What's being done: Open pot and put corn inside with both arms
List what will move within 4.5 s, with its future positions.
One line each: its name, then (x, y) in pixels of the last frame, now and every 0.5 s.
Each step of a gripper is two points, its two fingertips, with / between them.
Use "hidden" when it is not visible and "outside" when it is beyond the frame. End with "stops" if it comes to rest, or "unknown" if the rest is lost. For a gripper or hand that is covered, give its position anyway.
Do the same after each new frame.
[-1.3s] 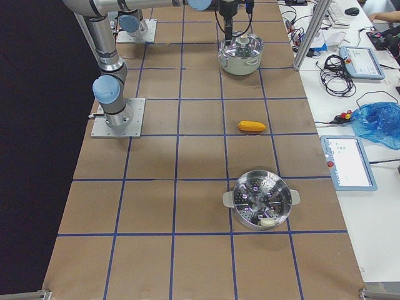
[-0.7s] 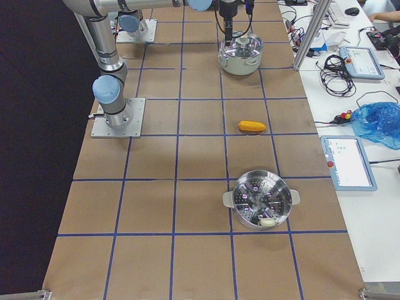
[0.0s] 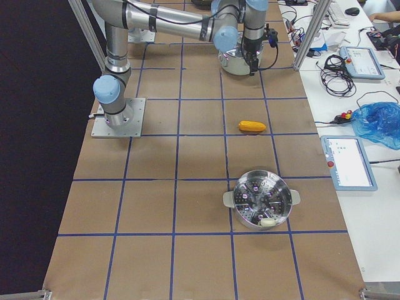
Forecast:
yellow corn cob: (252, 126) (252, 126) (252, 126) (253, 122) (253, 102) (251, 69) (249, 50) (244, 50) (244, 52) (244, 53)
glass pot lid: (242, 44) (242, 44) (242, 44) (242, 44) (242, 44) hidden hidden hidden hidden (236, 34)
right gripper: (252, 76)/(251, 71) (253, 99)/(252, 93) (253, 122)/(252, 116) (253, 126)/(252, 120) (253, 107)/(252, 101) (251, 73)/(251, 67) (249, 54)/(248, 49) (244, 54)/(244, 49) (242, 51)/(241, 46) (239, 47)/(239, 42)

